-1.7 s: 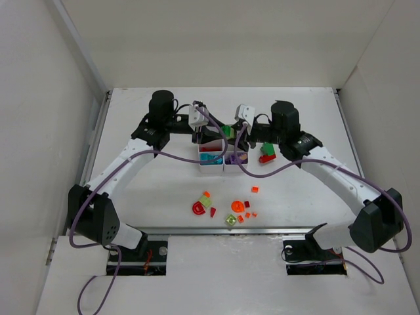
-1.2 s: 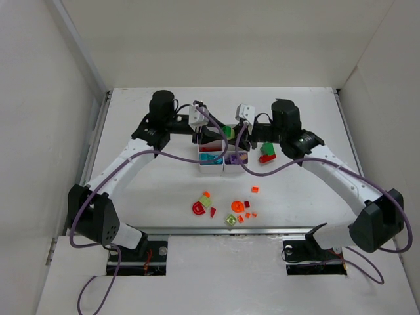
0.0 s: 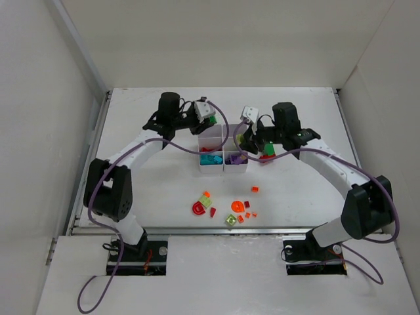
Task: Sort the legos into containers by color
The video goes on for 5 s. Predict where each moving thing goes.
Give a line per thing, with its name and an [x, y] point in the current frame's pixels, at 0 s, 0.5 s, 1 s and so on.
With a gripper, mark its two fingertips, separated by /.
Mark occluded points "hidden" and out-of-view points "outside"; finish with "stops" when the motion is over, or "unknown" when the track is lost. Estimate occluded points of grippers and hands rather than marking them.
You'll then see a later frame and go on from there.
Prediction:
lime brick: [240, 138] [240, 137] [238, 137] [231, 138] [228, 137] [225, 128] [228, 125] [235, 141] [230, 150] stops
green brick: hidden hidden hidden hidden hidden hidden [254, 140] [261, 137] [262, 128] [257, 107] hidden
robot's left gripper: [211, 116]/[214, 123] [207, 121]/[210, 137] [212, 114]/[214, 133] [227, 126]/[224, 148] [230, 134]/[228, 143] [228, 131]/[228, 138] [229, 119]/[229, 126] [234, 137]/[235, 143] [234, 134]/[236, 149] [209, 118]/[214, 131] [151, 149]/[169, 158]
robot's right gripper: [237, 147]/[240, 140] [237, 147]/[239, 140] [236, 146]/[239, 139] [229, 146]/[231, 138] [227, 143]/[228, 135] [228, 142]/[230, 134] [250, 146]/[253, 139] [259, 137]/[264, 132] [261, 135]/[266, 129] [253, 107]/[260, 103] [211, 124]/[218, 122]

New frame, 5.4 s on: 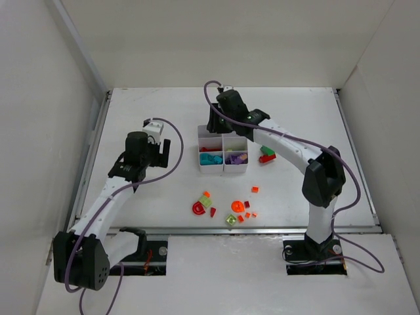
green brick: [267, 146] [267, 146] hidden [267, 146] [267, 146] [266, 146] [263, 147] [247, 138] [231, 143] [226, 150] [225, 150]
green brick: [267, 149] [267, 149] [267, 149] [267, 149] [267, 149] [266, 149] [263, 149] [250, 138] [238, 142] [231, 150] [230, 150]
green brick: [269, 152] [269, 152] [269, 152] [269, 152] hidden hidden hidden hidden [243, 146] [235, 153] [233, 154]
long red brick: [267, 158] [267, 158] [267, 158] [267, 158] [267, 158] [268, 158] [265, 158] [251, 152] [240, 158] [231, 165] [228, 166]
robot's left gripper: [146, 150]/[166, 155] [147, 150]/[166, 154] [147, 150]/[166, 155] [147, 152]/[167, 156] [147, 152]/[167, 156] [147, 152]/[166, 156] [149, 152]/[167, 156] [174, 135]/[186, 155] [218, 124]/[215, 154] [233, 138]/[226, 163] [232, 147]/[230, 156]
robot's right gripper: [209, 127]/[216, 127] [204, 133]/[217, 133] [205, 123]/[226, 120] [273, 130]/[292, 134] [266, 152]/[282, 152] [265, 153]/[278, 152] [264, 152]/[270, 151] [258, 138]/[264, 132] [240, 151]/[243, 142] [229, 159]/[232, 149] [228, 159]/[230, 150]

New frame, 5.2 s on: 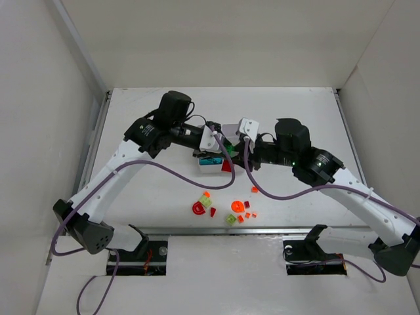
green brick: [225, 150] [222, 156] [222, 128] [216, 127] hidden hidden [206, 127] hidden hidden hidden hidden
green brick: [230, 150] [227, 154] [242, 145] [266, 118] [266, 112] [266, 112] [266, 112] [266, 111] [267, 110] [264, 113] [244, 127]
green brick: [233, 154] [232, 159] [249, 149] [270, 121] hidden hidden hidden hidden hidden hidden [252, 130]
long red brick: [228, 165] [230, 171] [247, 159] [265, 133] [264, 128] [264, 127] [264, 127] [265, 127] [265, 126] [263, 128] [250, 141]
robot's left gripper: [232, 147]/[229, 157] [229, 145]/[227, 153] [224, 121]/[225, 129] [214, 123]/[216, 129] [204, 119]/[208, 125] [205, 118]/[209, 124] [205, 120]/[208, 125] [205, 121]/[209, 127] [208, 121]/[210, 128] [206, 119]/[211, 133] [217, 118]/[216, 135]
robot's right gripper: [227, 159]/[230, 150] [229, 164]/[232, 156] [247, 153]/[252, 147] [270, 127]/[277, 124] [269, 121]/[277, 119] [269, 121]/[277, 119] [269, 120]/[277, 118] [270, 119]/[278, 117] [270, 119]/[278, 117] [270, 119]/[278, 117] [251, 134]/[255, 126]

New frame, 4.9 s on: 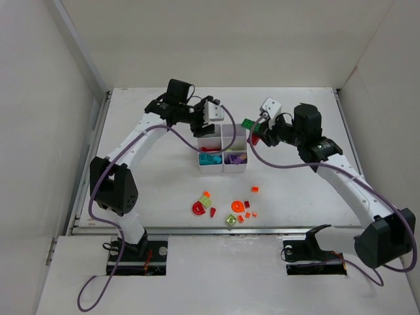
green brick: [248, 124] [233, 136] [228, 139] [228, 133] [228, 127] [228, 123] hidden hidden hidden hidden hidden
green brick: [256, 127] [240, 137] [235, 142] [240, 142] [245, 142] [248, 142] [251, 139] [251, 139] [246, 138] [240, 137] [236, 138]
long red brick: [254, 138] [238, 148] [234, 152] [239, 152] [245, 153] [248, 152] [251, 150] [251, 150] [245, 148] [238, 146] [235, 147]
robot's left gripper: [215, 117]/[216, 132] [227, 133]/[221, 153] [232, 138]/[230, 145] [231, 136]/[229, 144] [231, 127]/[230, 135] [217, 120]/[219, 127] [207, 122]/[209, 129] [207, 118]/[210, 132] [234, 130]/[230, 149] [236, 134]/[231, 149] [238, 131]/[236, 143]
robot's right gripper: [254, 132]/[258, 125] [236, 144]/[238, 136] [232, 145]/[234, 137] [233, 144]/[235, 136] [242, 144]/[245, 137] [248, 146]/[252, 139] [251, 143]/[255, 136] [251, 143]/[255, 136] [244, 139]/[247, 131] [238, 140]/[240, 132] [234, 142]/[236, 133]

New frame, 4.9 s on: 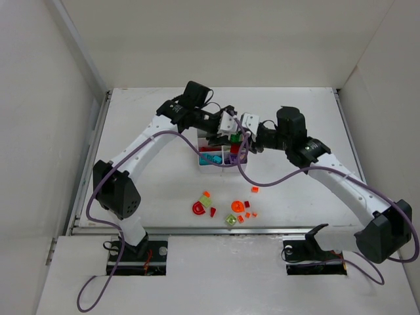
green brick: [236, 138] [236, 136] [236, 133] hidden hidden hidden hidden [203, 135] stops
long red brick: [235, 148] [235, 146] [246, 204] [252, 217] [258, 230] stops
small orange brick: [247, 215] [247, 215] [248, 216] [259, 224] [270, 232] [270, 232] [270, 232] [270, 232] hidden hidden hidden
tiny orange piece: [255, 214] [255, 214] [255, 214] [264, 216] [274, 218] [274, 218] [274, 218] hidden hidden hidden hidden
purple and tan piece: [241, 157] [241, 157] [233, 156] stops
robot's left gripper: [238, 129]/[235, 144] [237, 134]/[236, 142] [236, 129]/[236, 137] [211, 131]/[213, 137] [207, 128]/[210, 135] [205, 122]/[213, 137] [189, 126]/[203, 139] [183, 165]/[198, 176] [186, 164]/[201, 174] stops
robot's right gripper: [234, 142]/[236, 134] [234, 141]/[237, 132] [239, 137]/[248, 126] [241, 138]/[252, 129] [241, 138]/[252, 128] [243, 145]/[261, 134] [244, 187]/[266, 185] [243, 219]/[266, 223] [247, 227]/[270, 232] [245, 227]/[267, 231] [250, 229]/[267, 231]

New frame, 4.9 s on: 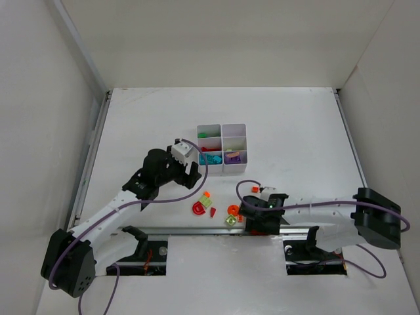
long red brick: [259, 231] hidden hidden hidden hidden hidden hidden hidden hidden [224, 144] [222, 141]
robot's left gripper: [186, 163]/[201, 174] [186, 163]/[201, 174] [181, 161]/[197, 171] [173, 159]/[189, 167] [168, 144]/[186, 153] [167, 120]/[187, 129] [167, 120]/[187, 130] [162, 129]/[183, 138] [160, 133]/[181, 141] [153, 130]/[174, 134] [150, 119]/[171, 123]
robot's right gripper: [250, 230]/[267, 232] [234, 197]/[251, 199] [245, 142]/[262, 143] [242, 134]/[258, 134] [242, 134]/[259, 134] [243, 125]/[260, 124] [244, 124]/[261, 123] [228, 134]/[245, 131] [213, 137]/[229, 134] [216, 138]/[232, 135] [215, 140]/[228, 131]

